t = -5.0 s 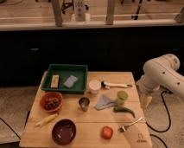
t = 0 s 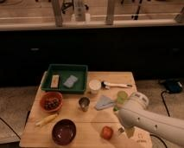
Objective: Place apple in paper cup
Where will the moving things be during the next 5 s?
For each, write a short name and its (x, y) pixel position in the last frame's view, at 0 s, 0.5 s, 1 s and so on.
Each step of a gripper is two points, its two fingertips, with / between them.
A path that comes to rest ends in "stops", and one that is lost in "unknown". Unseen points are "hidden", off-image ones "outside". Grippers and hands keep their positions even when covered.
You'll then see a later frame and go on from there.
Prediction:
robot's right gripper: (130, 135)/(116, 114) (127, 135)/(113, 115) (125, 135)/(111, 115) (123, 135)/(110, 116) (122, 135)/(109, 116) (121, 136)/(107, 117) (120, 136)/(106, 118) stops

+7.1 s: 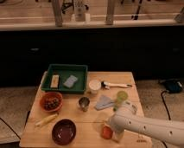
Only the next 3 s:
red apple: (107, 133) (107, 133) (107, 133) (107, 133) (110, 132) (114, 130) (116, 129)
robot's right gripper: (119, 139)/(104, 121) (118, 140)/(101, 123) (118, 140)/(101, 124) (114, 138)/(103, 127) (110, 132)/(108, 131) (113, 131)/(112, 129) (117, 127)/(116, 126)

